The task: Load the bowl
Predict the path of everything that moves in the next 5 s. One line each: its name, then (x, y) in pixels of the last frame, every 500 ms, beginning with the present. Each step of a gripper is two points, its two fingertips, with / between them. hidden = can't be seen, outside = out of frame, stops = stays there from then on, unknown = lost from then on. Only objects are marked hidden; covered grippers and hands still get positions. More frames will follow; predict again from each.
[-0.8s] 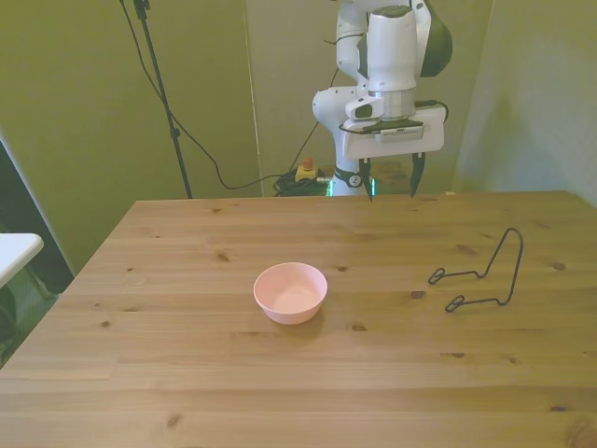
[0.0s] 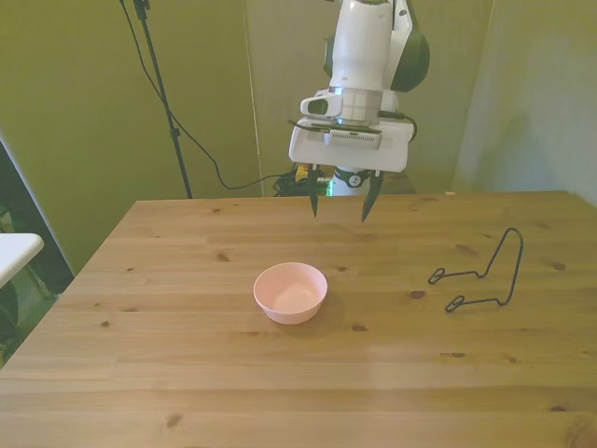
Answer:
pink bowl: (290, 293) (290, 293) (290, 293) (289, 293) (285, 293) (332, 279) (379, 264) (428, 252) (474, 249) (479, 251) (487, 261)
gripper: (320, 209)/(363, 213) (306, 256)/(351, 263) (295, 283)/(339, 292) (296, 285)/(333, 293) (305, 288)/(326, 292) (321, 288)/(322, 288) (384, 259)/(384, 259) (472, 230)/(472, 230) (498, 222)/(498, 222) (496, 220)/(496, 220) (502, 231)/(502, 231)

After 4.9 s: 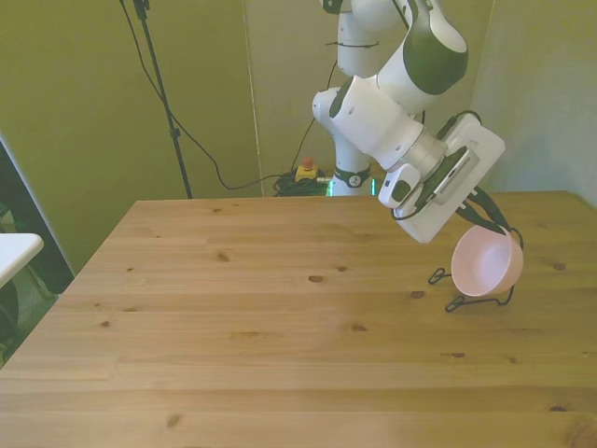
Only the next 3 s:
gripper: (501, 229)/(501, 229) (506, 234)/(506, 234) (501, 237)/(501, 237) (505, 233)/(505, 233) (500, 236)/(500, 236) (498, 237)/(507, 225) (459, 212)/(490, 183)

